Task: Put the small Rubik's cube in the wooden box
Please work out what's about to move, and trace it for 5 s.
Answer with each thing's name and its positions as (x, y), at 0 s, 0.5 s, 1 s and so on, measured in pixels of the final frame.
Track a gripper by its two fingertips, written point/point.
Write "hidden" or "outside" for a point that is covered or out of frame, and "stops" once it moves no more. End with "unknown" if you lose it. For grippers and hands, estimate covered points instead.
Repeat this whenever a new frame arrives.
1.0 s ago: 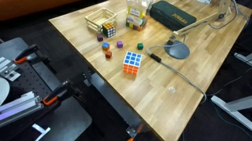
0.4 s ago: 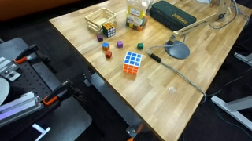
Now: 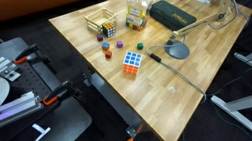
black robot gripper: outside outside outside (72, 22)/(74, 14) (75, 25)/(77, 17) (85, 37)/(86, 28) (91, 42)/(91, 33) (96, 44)/(97, 35) (101, 46)/(100, 37) (103, 47)/(101, 38) (102, 47)/(101, 39)

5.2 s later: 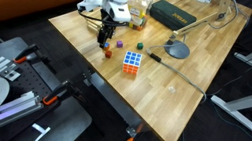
small Rubik's cube: (106, 47) (106, 47) (106, 46) (106, 42) (104, 24) (102, 17) (101, 17) (101, 19) (101, 20) (100, 22) (100, 23)
black robot gripper: (102, 48)/(100, 40) (100, 48)/(99, 40) (102, 49)/(102, 43) (104, 44)/(105, 39) (101, 26)/(102, 22) (100, 20)/(101, 15) (100, 19)/(100, 15) (101, 20)/(100, 16) (101, 21)/(100, 17) (102, 21)/(99, 15) (103, 20)/(97, 14)

